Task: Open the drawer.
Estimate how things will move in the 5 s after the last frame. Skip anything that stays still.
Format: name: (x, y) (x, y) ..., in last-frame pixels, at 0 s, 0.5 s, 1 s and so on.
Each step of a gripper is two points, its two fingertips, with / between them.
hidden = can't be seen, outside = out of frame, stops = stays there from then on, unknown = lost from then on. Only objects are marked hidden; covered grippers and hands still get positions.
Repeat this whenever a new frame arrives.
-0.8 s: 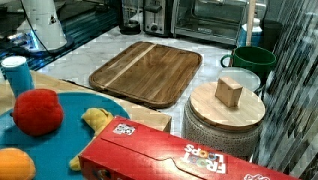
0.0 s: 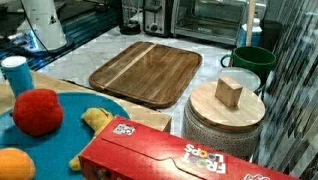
black robot gripper: outside outside (125, 33)/(148, 25) (117, 50)/(138, 41) (114, 65)/(133, 55) (111, 75)/(131, 66) (103, 85)/(126, 76) (96, 93)/(121, 86) (96, 96)/(121, 91) (96, 98)/(122, 92) (101, 95)/(125, 89)

